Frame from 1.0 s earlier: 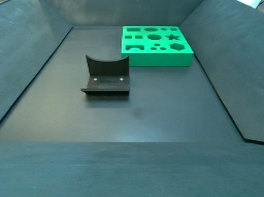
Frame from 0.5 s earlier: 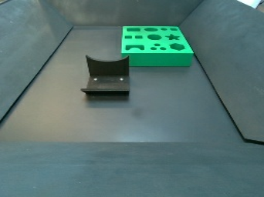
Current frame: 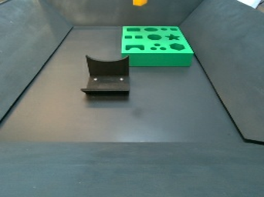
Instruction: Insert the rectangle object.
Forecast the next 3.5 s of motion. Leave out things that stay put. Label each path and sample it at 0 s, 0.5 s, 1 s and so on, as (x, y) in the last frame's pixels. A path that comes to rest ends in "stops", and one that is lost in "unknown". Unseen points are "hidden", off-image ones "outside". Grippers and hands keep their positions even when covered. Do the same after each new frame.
yellow rectangular peg: (140, 2) (141, 6) (141, 11) (139, 13) (136, 14) (133, 15) (135, 15) (138, 16)

